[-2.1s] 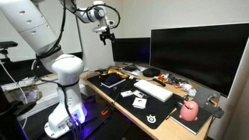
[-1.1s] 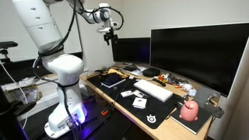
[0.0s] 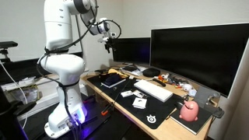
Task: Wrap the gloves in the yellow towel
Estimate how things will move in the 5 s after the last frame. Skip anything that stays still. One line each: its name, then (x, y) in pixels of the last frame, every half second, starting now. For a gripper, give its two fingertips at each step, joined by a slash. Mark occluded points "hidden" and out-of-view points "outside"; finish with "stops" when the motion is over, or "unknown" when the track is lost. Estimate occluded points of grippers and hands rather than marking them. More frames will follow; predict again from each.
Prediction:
gripper: (115, 53)/(109, 53) (115, 55)/(109, 55) (114, 58)/(108, 58) (111, 64)/(107, 63) (112, 67)/(107, 66) (112, 68)/(107, 67) (113, 69)/(109, 68) (114, 72)/(110, 71) (112, 71)/(111, 71) (111, 71)/(111, 71) (113, 68)/(113, 68)

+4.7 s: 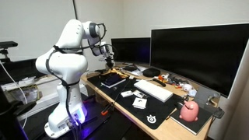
gripper: (112, 70)/(112, 70) (113, 67)/(113, 67) (114, 66)/(114, 66) (115, 67)/(114, 67) (117, 68)/(117, 68) (120, 70)/(120, 70) (124, 72)/(123, 72) (123, 73)/(123, 73) (120, 79)/(120, 79) (120, 78)/(120, 77) (123, 72)/(119, 72)

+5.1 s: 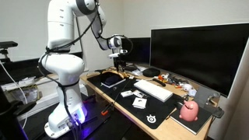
gripper: (123, 72)/(118, 71) (123, 71)/(116, 70) (113, 67)/(106, 66) (106, 64)/(100, 63) (105, 63)/(100, 62) (106, 64)/(102, 64) (108, 66)/(104, 67) (108, 69)/(105, 70) (109, 71)/(106, 72) (110, 71)/(108, 72) (109, 71)/(109, 71)

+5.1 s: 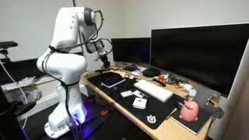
gripper: (109, 71)/(109, 71) (113, 69)/(113, 69) (112, 72)/(112, 72) (110, 75)/(110, 75) (111, 75)/(110, 75) (112, 71)/(108, 73) (111, 68)/(105, 70) (111, 70)/(104, 70) (111, 71)/(106, 71) stops

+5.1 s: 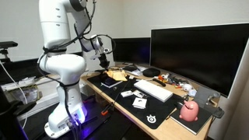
yellow towel: (117, 75) (117, 75) (116, 75) (113, 75) (111, 76) (110, 76) (110, 76) stops
gripper: (107, 71)/(107, 71) (108, 71)/(108, 71) (106, 72)/(105, 72) (97, 75)/(97, 75) (97, 80)/(97, 80) (99, 81)/(99, 81) (99, 82)/(98, 82) (100, 81)/(95, 80) (99, 79)/(93, 78) (100, 78)/(93, 77) (101, 77)/(94, 76)

